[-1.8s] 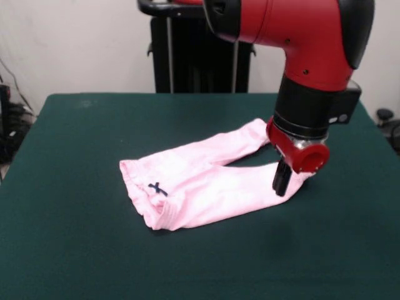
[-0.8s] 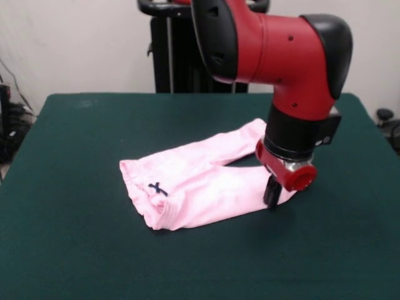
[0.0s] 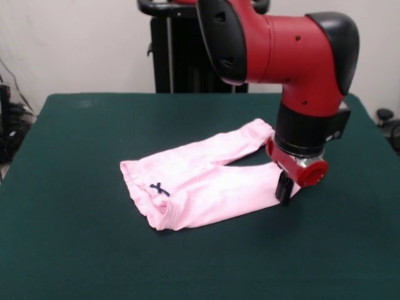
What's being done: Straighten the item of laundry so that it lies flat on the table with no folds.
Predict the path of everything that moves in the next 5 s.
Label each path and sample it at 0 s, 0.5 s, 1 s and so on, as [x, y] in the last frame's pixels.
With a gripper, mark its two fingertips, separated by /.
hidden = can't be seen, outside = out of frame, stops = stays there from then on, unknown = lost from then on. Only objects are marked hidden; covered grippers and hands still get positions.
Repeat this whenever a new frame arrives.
pink baby pants: [214, 176] [215, 176] [217, 176] [219, 176] [225, 177] [234, 178] [244, 178] [248, 178] stops
gripper: [281, 202]/[281, 202] [285, 188]/[285, 188] [291, 186]/[291, 186] [300, 188]/[300, 188] [313, 190]/[313, 190] [321, 189]/[321, 189] [337, 182]/[337, 182] [331, 159]/[331, 159] [301, 143]/[301, 143] [260, 140]/[260, 140] [240, 147]/[240, 147]

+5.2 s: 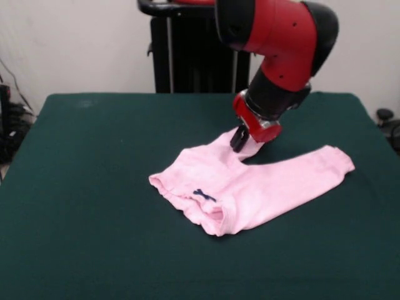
pink baby pants: [248, 178] [248, 178] [248, 178] [248, 178] [249, 176] [251, 173] [253, 169] [256, 164] stops
gripper: [232, 148]/[232, 148] [230, 149]/[230, 149] [231, 149]/[231, 149] [234, 148]/[234, 148] [239, 145]/[239, 145] [241, 144]/[241, 144] [247, 139]/[247, 139] [255, 118]/[255, 118] [250, 98]/[250, 98] [231, 107]/[231, 107] [212, 137]/[212, 137]

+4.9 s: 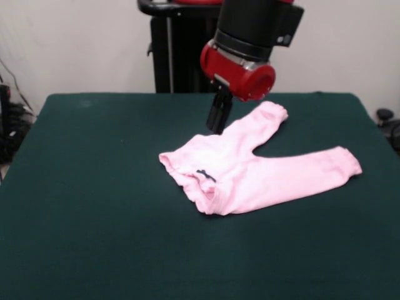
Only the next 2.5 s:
gripper: [214, 129]/[214, 129] [196, 156]/[196, 156] [183, 167]/[183, 167] [170, 173]/[170, 173] [179, 178]/[179, 178] [189, 179]/[189, 179]

